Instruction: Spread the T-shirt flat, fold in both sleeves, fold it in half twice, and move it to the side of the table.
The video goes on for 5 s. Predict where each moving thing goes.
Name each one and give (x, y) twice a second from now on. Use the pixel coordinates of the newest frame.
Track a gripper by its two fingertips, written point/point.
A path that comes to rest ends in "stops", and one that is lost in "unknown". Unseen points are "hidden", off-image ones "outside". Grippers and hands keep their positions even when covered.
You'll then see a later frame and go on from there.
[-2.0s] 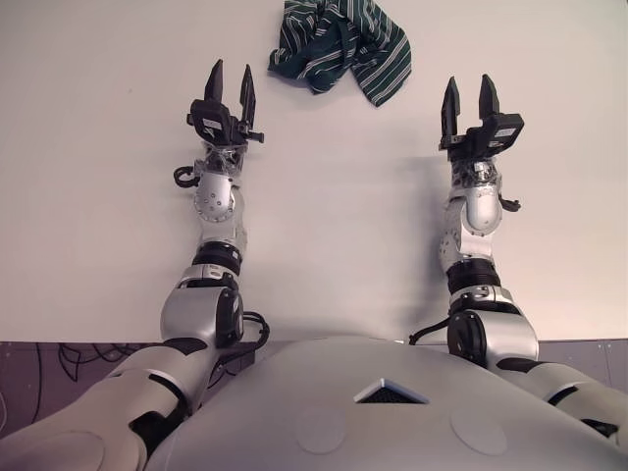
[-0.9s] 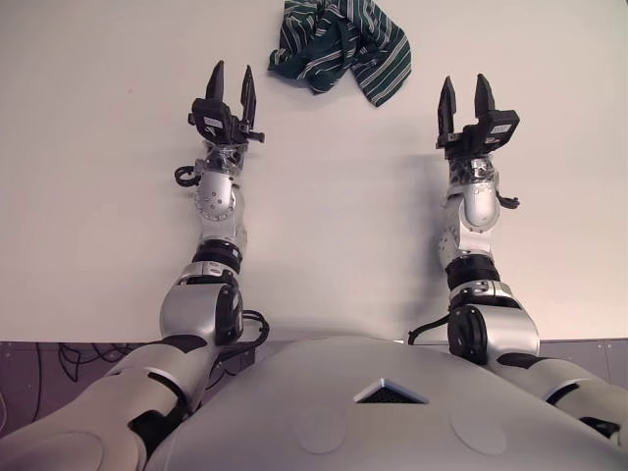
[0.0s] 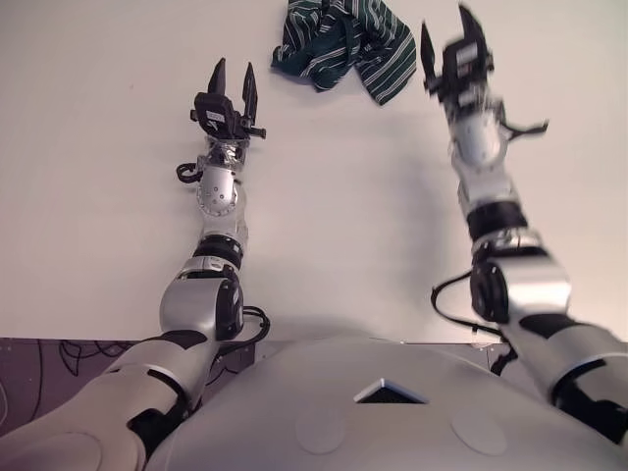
green striped T-shirt: (345, 41) (349, 39) (349, 39) (349, 39) (348, 39) (337, 64) (336, 85) (348, 101) (378, 129) (391, 140) (391, 140)
left gripper: (224, 57)/(250, 62) (228, 56)/(254, 60) (231, 58)/(256, 62) (231, 57)/(257, 60) (232, 55)/(257, 59) (234, 56)/(259, 61) (266, 82)/(285, 95) (305, 130)/(316, 155) (297, 203)/(300, 226) (290, 174)/(299, 200) (287, 137)/(298, 163)
right gripper: (424, 21)/(460, 4) (360, 61)/(373, 47) (359, 61)/(375, 41) (360, 60)/(374, 41) (360, 59)/(374, 40) (358, 73)/(366, 56) (382, 115)/(387, 91) (426, 168)/(432, 135) (488, 205)/(495, 173) (487, 213)/(503, 181) (468, 207)/(489, 174)

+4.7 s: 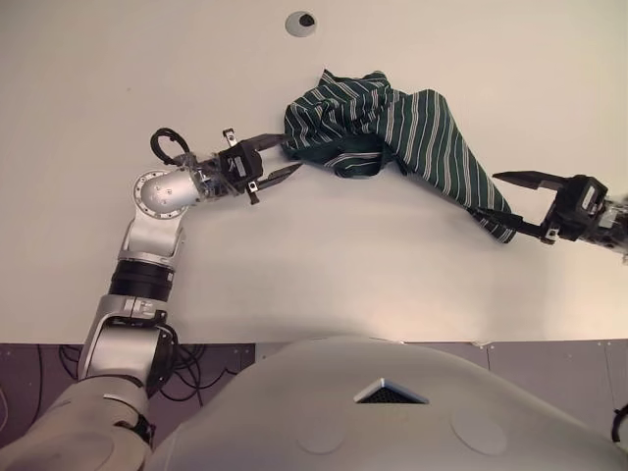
green striped T-shirt: (391, 140) (391, 140) (391, 140) (391, 140) (392, 139) (395, 138) (294, 108) (286, 113) (275, 113) stops
left gripper: (289, 136)/(302, 164) (286, 138)/(295, 163) (283, 139)/(289, 162) (287, 137)/(291, 156) (294, 131)/(295, 134) (286, 98)/(289, 104) outside outside outside outside outside
right gripper: (469, 208)/(492, 176) (467, 207)/(487, 174) (464, 206)/(483, 172) (463, 208)/(481, 173) (460, 210)/(475, 177) (473, 176)/(493, 136) (404, 178)/(420, 130) (312, 248)/(323, 214) (300, 228)/(312, 199) (292, 207)/(301, 178) (285, 206)/(293, 184)

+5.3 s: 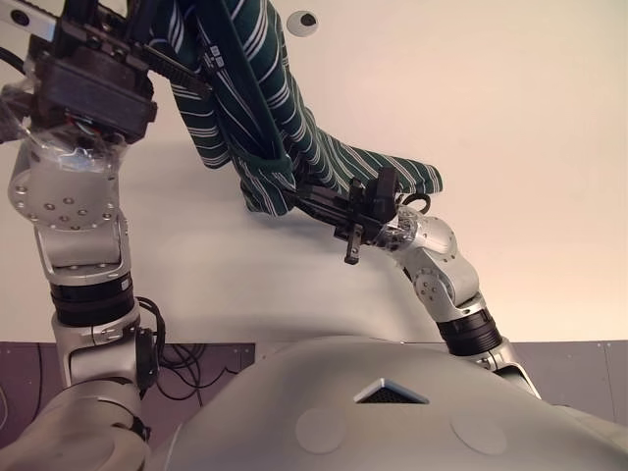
green striped T-shirt: (272, 112) (285, 103) (359, 64) (354, 27) (384, 74) (340, 218) (336, 215) (339, 64) (345, 14) (336, 49) (335, 170)
left gripper: outside outside outside outside outside (281, 314)/(280, 319) (285, 341)/(284, 346) outside outside (286, 0)/(289, 4) (279, 269)/(279, 273)
right gripper: (285, 195)/(286, 190) (364, 89)/(369, 82) outside outside outside (430, 290)/(431, 285) (421, 339)/(422, 333) outside outside (428, 15)/(431, 8) (425, 264)/(426, 260)

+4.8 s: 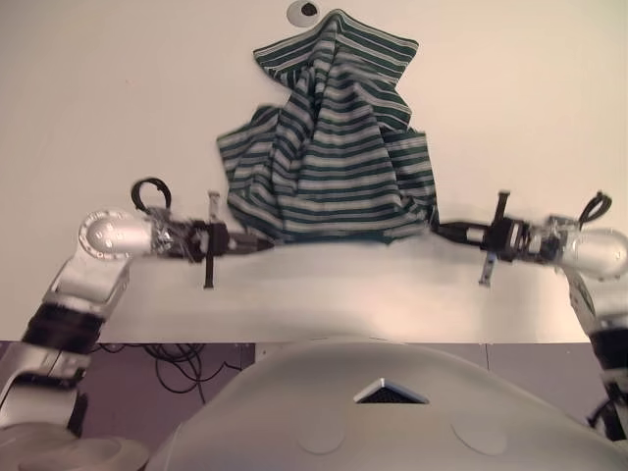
green striped T-shirt: (331, 149) (341, 200) (341, 200) (341, 200) (340, 200) (338, 199) stops
left gripper: (275, 242)/(275, 245) (285, 310)/(285, 314) (275, 285)/(275, 320) (210, 236)/(221, 254) (195, 215)/(209, 224) (215, 212)/(225, 219) (235, 208)/(241, 213) (248, 196)/(254, 202) (256, 177)/(266, 187) (264, 158)/(278, 172) (255, 187)/(266, 204)
right gripper: (432, 231)/(433, 227) (415, 315)/(415, 311) (446, 324)/(449, 286) (446, 305)/(454, 267) (446, 296)/(456, 258) (444, 295)/(454, 257) (443, 293)/(453, 256) (447, 284)/(456, 253) (454, 271)/(461, 250) (462, 258)/(467, 247) (435, 245)/(440, 238)

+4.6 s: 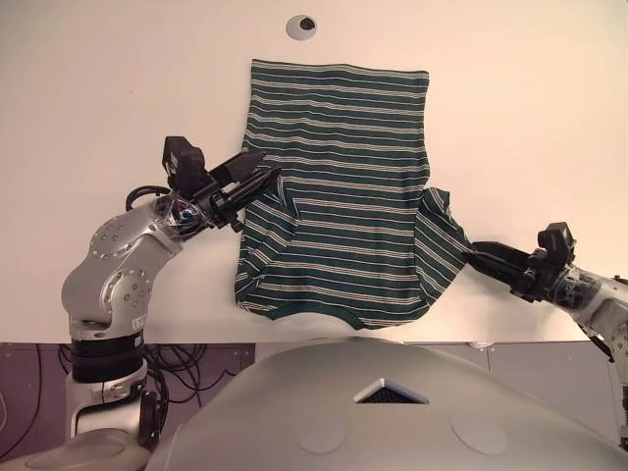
green striped T-shirt: (338, 197) (335, 195) (333, 192) (332, 191) (332, 191) (332, 191) (333, 201) (334, 212) (328, 199) (323, 188) (321, 183)
left gripper: (266, 154)/(281, 169) (253, 196)/(262, 213) (240, 237)/(244, 257) (247, 265)/(246, 286) (256, 278)/(256, 289) (257, 281)/(257, 286) (259, 295)/(259, 300) (258, 297)/(258, 302) (241, 205)/(243, 210) (221, 135)/(226, 139) (223, 127)/(232, 138)
right gripper: (463, 255)/(468, 246) (428, 242)/(432, 236) (394, 230)/(397, 225) (386, 226)/(392, 217) (419, 263)/(425, 246) (414, 294)/(414, 275) (400, 310)/(398, 297) (403, 304)/(404, 299) (408, 201)/(410, 195) (404, 125)/(411, 120) (391, 127)/(402, 112)

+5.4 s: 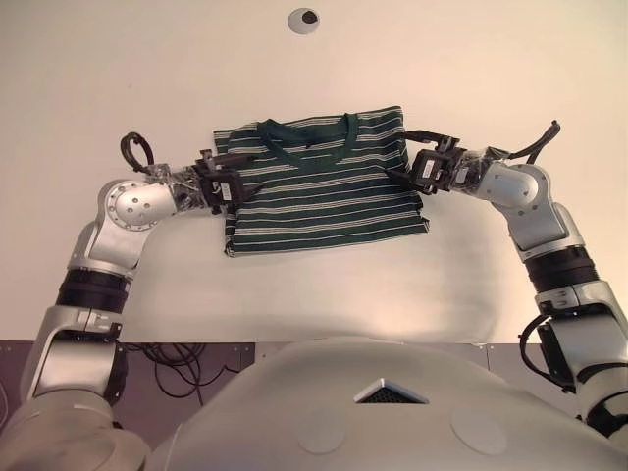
green striped T-shirt: (322, 183) (322, 180) (322, 177) (322, 174) (324, 175) (326, 177) (324, 176) (325, 209) (328, 247) (324, 224) (318, 213)
left gripper: (260, 156)/(267, 184) (272, 139)/(275, 161) (285, 123)/(284, 138) (297, 106)/(292, 115) (277, 166)/(273, 186) (257, 226)/(254, 257) (269, 236)/(266, 251) (271, 275)/(269, 283) (258, 286)/(257, 295) (238, 206)/(242, 214) (212, 156)/(225, 166)
right gripper: (385, 171)/(394, 134) (380, 193)/(385, 157) (375, 215)/(375, 180) (370, 236)/(366, 203) (385, 251)/(387, 215) (400, 266)/(407, 227) (386, 252)/(387, 233) (389, 274)/(387, 268) (402, 276)/(400, 270) (381, 202)/(384, 189) (356, 187)/(364, 156)

